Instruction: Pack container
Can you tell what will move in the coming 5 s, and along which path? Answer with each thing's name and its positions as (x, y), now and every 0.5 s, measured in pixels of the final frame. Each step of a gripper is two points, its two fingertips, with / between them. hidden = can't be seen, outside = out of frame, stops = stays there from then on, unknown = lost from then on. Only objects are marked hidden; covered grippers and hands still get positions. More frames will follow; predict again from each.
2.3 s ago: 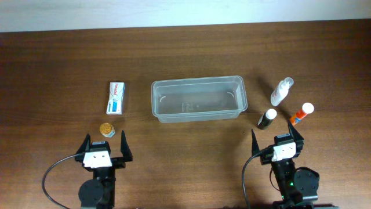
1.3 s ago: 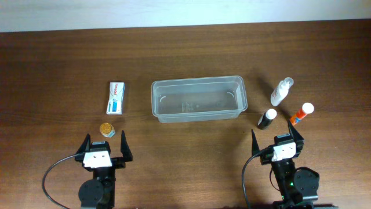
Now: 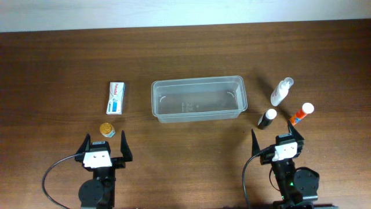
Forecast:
robot's left gripper: (90, 135)/(122, 132) (84, 131)/(118, 127) (85, 110)/(120, 109) (104, 109)/(134, 108) stops
robot's right gripper: (253, 131)/(283, 123) (260, 126)/(291, 122) (261, 111)/(293, 110) (253, 111)/(281, 111) (256, 117)/(282, 121) (260, 122)/(273, 124) (262, 120)/(268, 121) (261, 116)/(269, 118) (263, 116)/(267, 117) (262, 89)/(266, 89) (239, 85)/(243, 84)

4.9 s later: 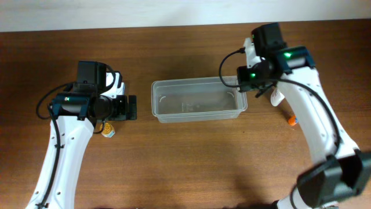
dark bottle with white cap: hidden hidden hidden (227, 96) (230, 95) (234, 93) stops
robot's right gripper: (243, 83)/(247, 82) (230, 91)/(234, 91) (226, 92)/(236, 90) (228, 92)/(234, 90) (229, 90)/(233, 89) (230, 89)/(240, 86) (227, 89)/(242, 85) (280, 78)/(307, 82) (276, 87)/(298, 90) (280, 87)/(290, 88) (280, 87)/(285, 87)

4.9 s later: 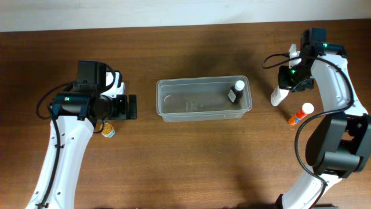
white spray bottle with clear cap: (281, 92) (274, 89) (263, 83) (248, 95) (242, 100) stops
orange tube with white cap: (301, 114) (301, 114) (301, 114) (301, 114) (301, 114) (301, 114) (301, 114) (301, 114) (299, 115) (298, 115) (275, 91)
robot's right gripper: (280, 87)/(285, 88) (277, 88)/(280, 89) (260, 83)/(264, 82) (245, 93)/(249, 93) (239, 99)/(250, 98) (240, 100)/(255, 98) (302, 87)/(334, 99) (295, 107)/(315, 117) (297, 112)/(305, 116) (299, 113)/(301, 114) (277, 80)/(279, 81)

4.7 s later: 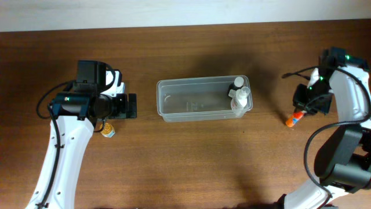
orange tube with white cap: (297, 116) (261, 74) (239, 80) (223, 85) stops
robot's left gripper: (105, 107)/(135, 107) (105, 107)/(135, 107) (105, 107)/(135, 107) (105, 107)/(135, 107) (105, 107)/(135, 107) (105, 107)/(135, 107) (105, 107)/(135, 106) (102, 91)/(132, 90) (102, 93)/(127, 90) (106, 102)/(127, 99) (109, 99)/(119, 98)
robot's right gripper: (295, 111)/(297, 112) (256, 76)/(258, 75) (226, 80)/(228, 80) (221, 84)/(223, 84) (219, 86)/(228, 84) (218, 84)/(231, 81) (262, 65)/(285, 65) (271, 112)/(302, 114) (271, 123)/(302, 126) stops

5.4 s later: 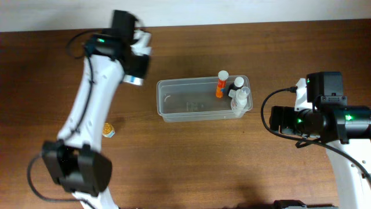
white Panadol box: (137, 67) (187, 95) (183, 102) (181, 107) stops
robot's left gripper: (136, 67)/(145, 70) (185, 89)/(191, 96) (181, 96)/(194, 112) (144, 70)/(168, 84) (73, 106)/(101, 97) (97, 138)/(121, 130) (105, 138)/(115, 134) (105, 134)/(115, 131) (135, 93)/(146, 92) (176, 85)/(187, 88) (194, 97)/(203, 100)

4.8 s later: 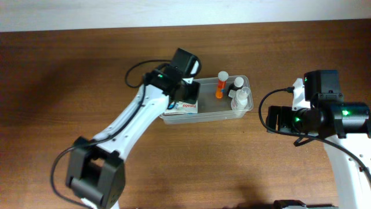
robot's left gripper: (186, 91)/(196, 94) (196, 99)/(205, 103) (196, 96)/(207, 101) (194, 96)/(208, 102) (149, 59)/(177, 63) (80, 59)/(110, 53) (77, 76)/(107, 69) (82, 117)/(114, 113) (80, 131)/(113, 127) stops
robot's right gripper: (267, 122)/(299, 125) (267, 122)/(299, 125) (267, 122)/(299, 125) (267, 122)/(299, 125) (269, 84)/(301, 85) (259, 68)/(288, 68) (262, 79)/(291, 77) (267, 106)/(298, 105) (267, 122)/(298, 123) stops

